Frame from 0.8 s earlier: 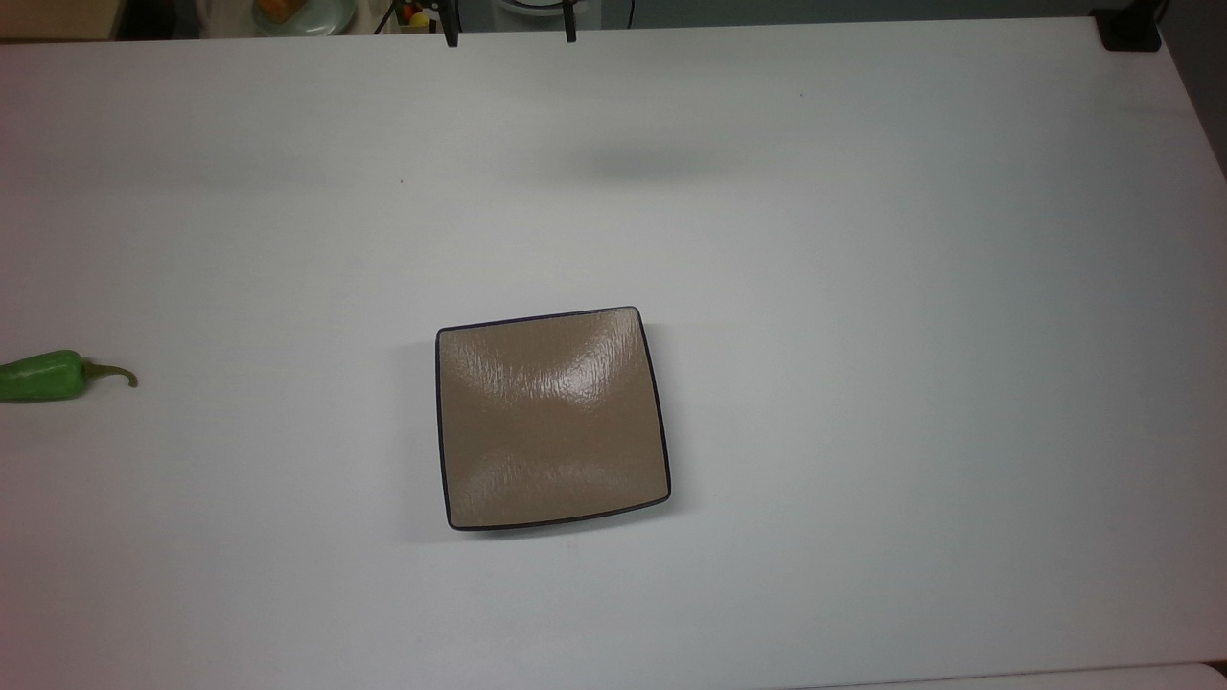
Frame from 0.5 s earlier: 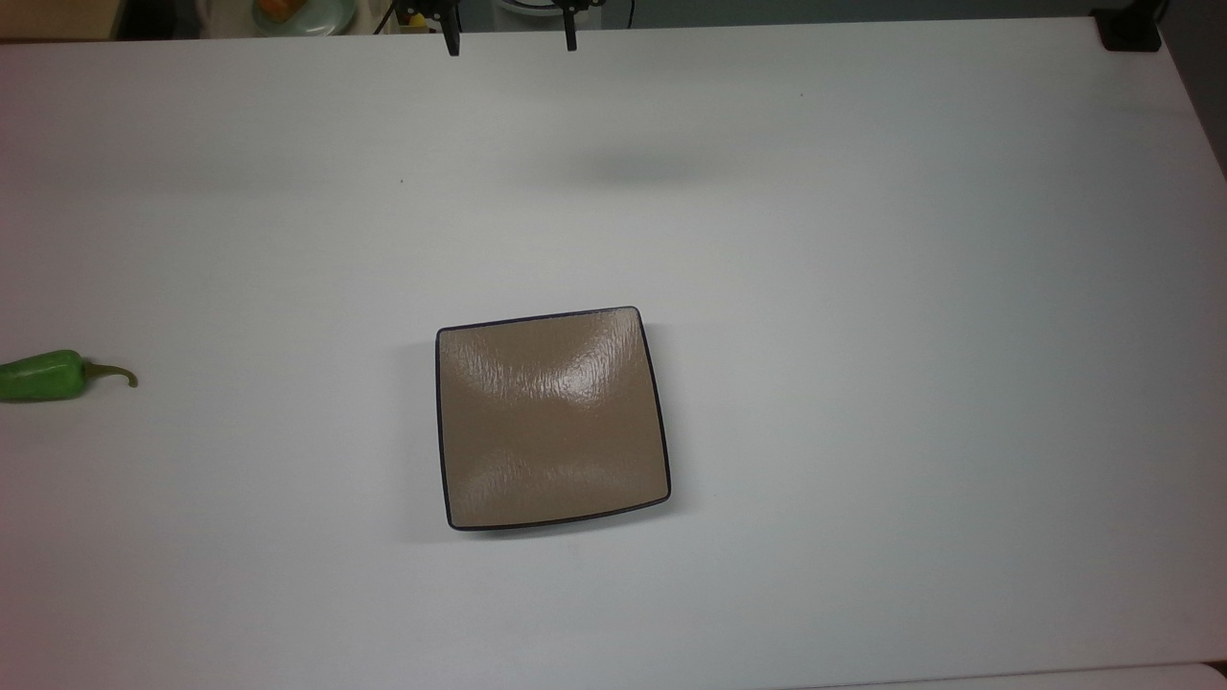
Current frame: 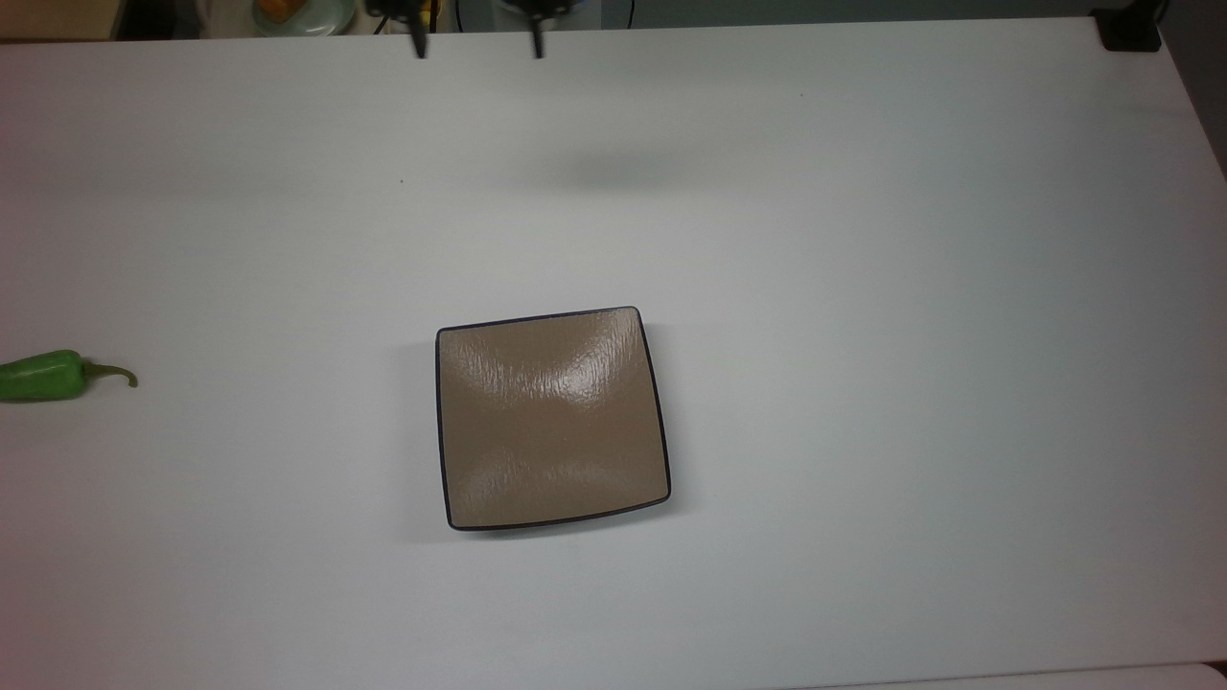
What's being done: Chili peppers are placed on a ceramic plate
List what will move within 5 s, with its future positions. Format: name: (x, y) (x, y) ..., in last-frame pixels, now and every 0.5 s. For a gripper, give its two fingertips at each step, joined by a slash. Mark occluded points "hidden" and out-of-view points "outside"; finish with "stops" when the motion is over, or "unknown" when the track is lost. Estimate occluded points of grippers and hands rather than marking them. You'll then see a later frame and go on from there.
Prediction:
green chili pepper: (15, 380) (15, 380) (15, 380) (15, 380) (15, 380) (15, 380) (15, 380) (14, 373) (13, 372) (5, 355) (28, 335)
gripper: (428, 54)/(534, 52) (271, 86)/(353, 126) (94, 184)/(113, 249) (35, 252)/(28, 316) (4, 298)/outside (10, 326)/outside (21, 345)/(13, 392) (19, 359)/(16, 385) (19, 361)/(17, 385) outside outside

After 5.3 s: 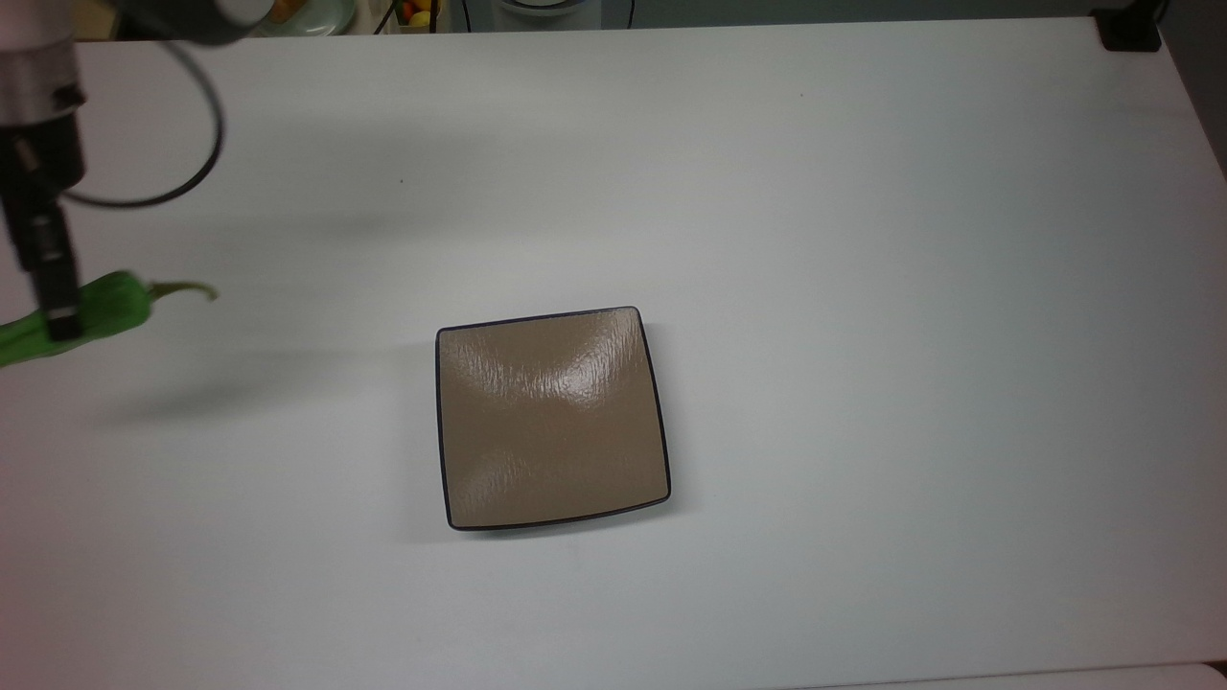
green chili pepper: (69, 320) (260, 288) (429, 284) (489, 317) (519, 388) (535, 419) stops
gripper: (59, 310)/(67, 335) (249, 282)/(279, 298) (422, 272)/(465, 272) (471, 312)/(513, 303) (505, 389)/(544, 379) (523, 423)/(560, 413) (531, 429)/(567, 419) (511, 429)/(584, 409) (500, 427)/(590, 402) (478, 263)/(582, 244) (488, 8)/outside

